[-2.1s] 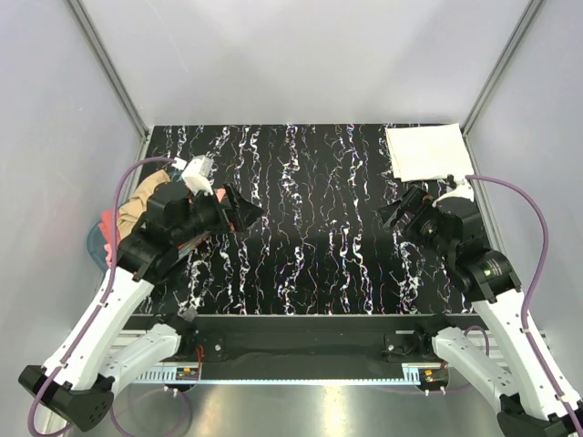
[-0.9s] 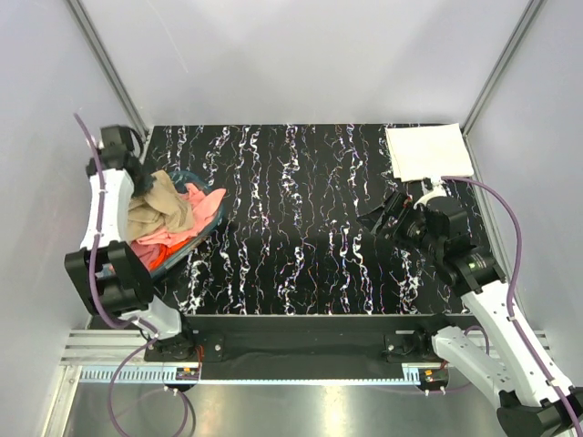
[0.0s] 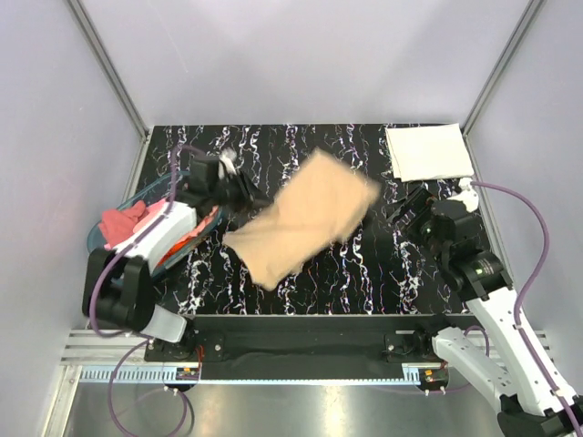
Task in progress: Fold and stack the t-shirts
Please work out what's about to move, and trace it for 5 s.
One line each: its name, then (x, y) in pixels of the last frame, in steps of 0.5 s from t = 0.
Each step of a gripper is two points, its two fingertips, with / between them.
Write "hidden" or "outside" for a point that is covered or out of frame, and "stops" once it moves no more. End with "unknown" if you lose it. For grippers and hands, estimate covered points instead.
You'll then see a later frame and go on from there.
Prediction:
tan t-shirt: (302, 218) (303, 229) (303, 229) (353, 206) (374, 235) (370, 252) stops
robot's left gripper: (269, 203)/(273, 200) (274, 237)/(289, 236) (266, 286)/(284, 288) (286, 225)/(286, 225) (261, 207)/(261, 207) (269, 233)/(282, 233) (276, 263)/(284, 262) (275, 261)/(286, 260) (282, 261)/(282, 261) (285, 247)/(285, 247) (288, 242)/(288, 242)
robot's right gripper: (386, 206)/(410, 224) (366, 226)/(385, 238) (369, 209)/(376, 216) (409, 164)/(409, 164) (413, 170)/(413, 170) (402, 187)/(413, 196) (424, 218)/(430, 226) (424, 216)/(430, 225) (445, 226)/(450, 237) (462, 234)/(466, 247) (458, 232)/(463, 243)

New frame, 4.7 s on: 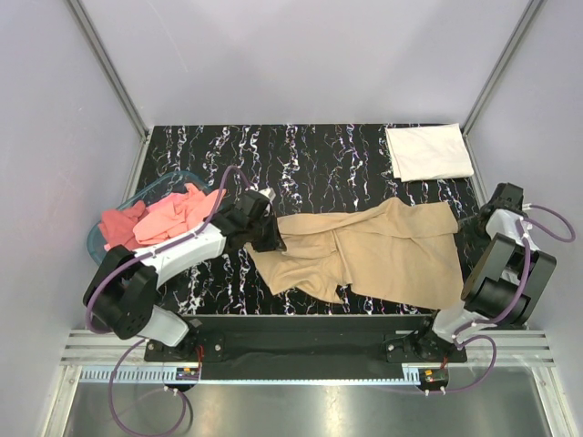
tan t-shirt: (369, 255) (369, 255) (369, 255) (367, 252) (345, 222) (332, 207) (357, 247) (355, 202) (333, 178) (303, 194) (347, 255)
robot's left gripper: (286, 248)/(286, 248) (288, 240)/(288, 240) (287, 241)/(287, 241) (284, 238)/(284, 238) (258, 112)/(258, 112) (179, 126)/(179, 126) (166, 111)/(166, 111) (239, 66)/(239, 66) (212, 66)/(212, 66) (103, 116)/(103, 116) (185, 88)/(185, 88)
robot's right gripper: (460, 231)/(465, 244) (457, 230)/(462, 241) (458, 225)/(461, 234) (458, 227)/(458, 227) (516, 124)/(516, 124) (561, 147)/(561, 147) outside (534, 98)/(534, 98) (548, 82)/(548, 82) outside (553, 132)/(553, 132)

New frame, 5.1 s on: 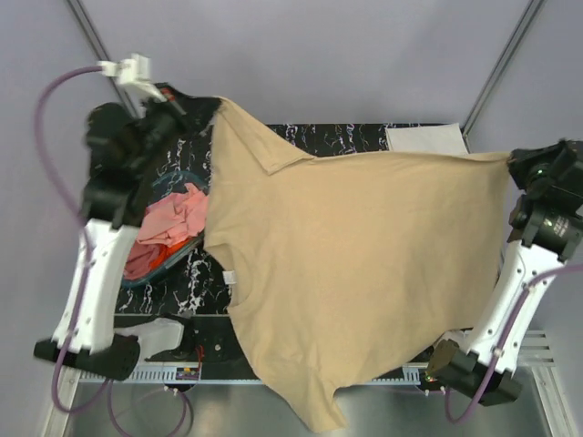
tan t-shirt: (348, 255) (342, 239) (336, 224) (335, 222) (335, 226) stops
robot's left gripper: (214, 97)/(214, 97) (269, 129)/(269, 129) (269, 114)/(269, 114) (252, 147)/(252, 147) (253, 180)/(253, 180) (254, 199)/(254, 199) (252, 200)/(252, 200) (256, 209)/(256, 209) (264, 174)/(264, 174) (270, 163)/(270, 163) (273, 160)/(273, 160)
robot's right gripper: (519, 149)/(519, 149) (443, 175)/(443, 175) (446, 159)/(446, 159) (448, 174)/(448, 174) (445, 188)/(445, 188) (446, 196)/(446, 196) (447, 195)/(447, 195) (440, 193)/(447, 203) (351, 181)/(361, 189) (299, 197)/(307, 200) (289, 198)/(299, 203)

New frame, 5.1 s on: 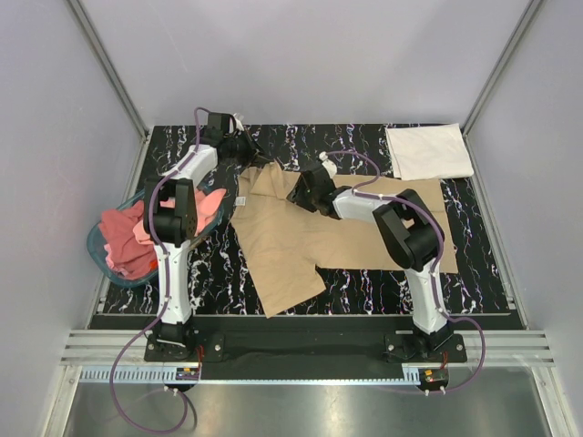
robot's left gripper: (273, 160)/(273, 160) (272, 167)/(272, 167) (269, 155)/(269, 155) (275, 156)/(275, 156) (275, 155)/(275, 155) (275, 164)/(275, 164) (263, 178)/(263, 178) (259, 204)/(259, 204) (256, 214)/(258, 213) (241, 142)/(250, 137) (247, 167)/(254, 164)
robot's right gripper: (288, 197)/(298, 202) (295, 196)/(295, 196) (290, 194)/(296, 196) (285, 193)/(294, 196) (285, 189)/(295, 191) (290, 189)/(290, 189) (295, 195)/(295, 195) (296, 208)/(296, 208) (298, 215)/(298, 215) (303, 213)/(311, 213) (334, 192)/(341, 193)

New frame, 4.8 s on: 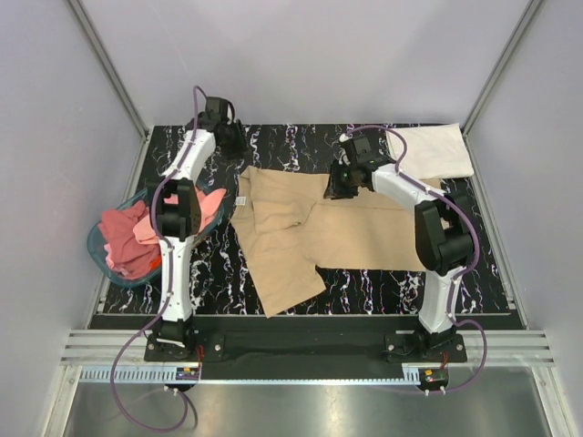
robot's left gripper: (245, 157)/(252, 154) (247, 166)/(254, 163) (248, 166)/(253, 163) (252, 167)/(253, 166) (249, 166)/(249, 166) (244, 167)/(244, 167) (237, 169)/(239, 168) (236, 154)/(241, 152) (264, 207)/(268, 205) (261, 218)/(265, 217) (260, 221)/(264, 220)
robot's right gripper: (324, 197)/(330, 198) (347, 187)/(354, 190) (362, 185)/(368, 188) (369, 187)/(375, 190) (379, 194)/(384, 197) (381, 196)/(386, 199) (379, 195)/(385, 198) (334, 190)/(342, 195) (307, 207)/(312, 212) (305, 216)/(309, 221) (303, 216)/(307, 220)

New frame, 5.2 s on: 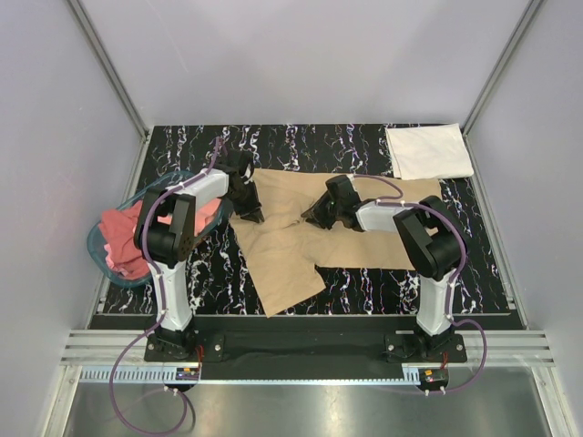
tan t-shirt: (335, 229) (335, 229) (335, 229) (335, 229) (335, 229) (335, 229) (336, 228) (336, 227) (338, 227) (347, 231) (352, 229)
robot's left gripper: (260, 222)/(264, 220) (258, 222)/(262, 220) (257, 222)/(264, 220) (258, 256)/(269, 256) (254, 313)/(266, 313) (266, 307)/(271, 307) (268, 297)/(268, 297) (267, 291)/(267, 291) (269, 287)/(269, 287) (276, 281)/(276, 281) (269, 227)/(269, 227)
robot's right gripper: (303, 215)/(307, 220) (309, 216)/(309, 216) (313, 218)/(318, 221) (367, 204)/(373, 211) (385, 209)/(391, 216) (389, 211)/(395, 218) (445, 249)/(449, 264) (450, 263)/(454, 277) (451, 269)/(452, 270) (471, 270)/(471, 270) (465, 251)/(465, 251)

